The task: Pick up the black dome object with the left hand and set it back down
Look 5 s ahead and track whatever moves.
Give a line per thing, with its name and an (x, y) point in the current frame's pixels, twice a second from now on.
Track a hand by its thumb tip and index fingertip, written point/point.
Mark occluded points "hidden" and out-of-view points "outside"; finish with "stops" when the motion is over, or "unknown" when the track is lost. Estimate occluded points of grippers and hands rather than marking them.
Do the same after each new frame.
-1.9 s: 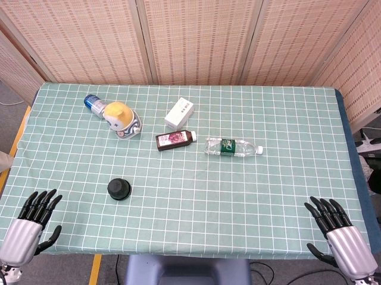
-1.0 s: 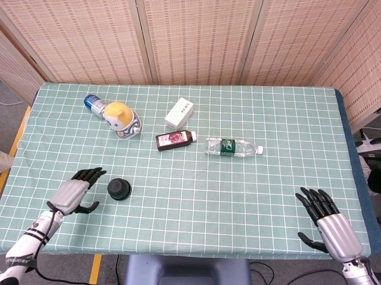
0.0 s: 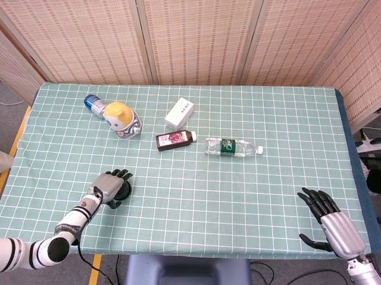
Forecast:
black dome cover: (119, 189) (119, 189) (119, 189) (119, 189) (119, 189) (119, 191) (121, 187) (128, 166) (123, 155) (128, 180) (108, 178)
black round base with dice: (121, 190) (121, 190) (121, 190) (121, 190) (121, 190) (120, 192) (123, 189) (134, 167) (132, 155) (134, 181) (111, 179)
left robot hand: (120, 203)/(132, 175) (115, 201)/(127, 173) (114, 200)/(126, 174) (114, 200)/(124, 176) (114, 200)/(124, 177) (112, 202)/(124, 178) (115, 198)/(125, 175) (128, 178)/(132, 155) (125, 169)/(124, 144) (127, 192)/(135, 168) (102, 189)/(114, 165)

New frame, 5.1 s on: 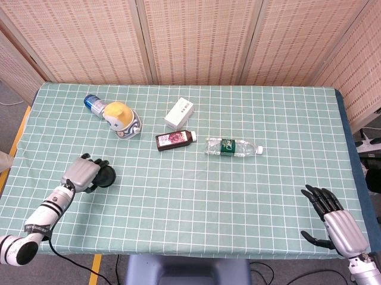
black dome cover: (103, 176) (58, 164) (107, 173) (114, 185) (116, 188) stops
black round base with dice: (105, 177) (60, 165) (110, 173) (116, 186) stops
left robot hand: (95, 186)/(108, 163) (60, 176)/(67, 158) (102, 185)/(108, 160) (107, 195)/(117, 173) (109, 198)/(120, 175) (109, 197)/(121, 171) (109, 197)/(123, 169) stops

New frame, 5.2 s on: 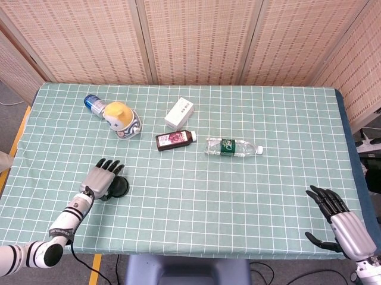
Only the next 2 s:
black dome cover: (117, 186) (118, 186) (115, 182) (94, 176) (91, 178)
left robot hand: (110, 196)/(123, 166) (111, 195)/(121, 174) (108, 192)/(116, 170) (89, 187)/(95, 163) (85, 189)/(92, 160)

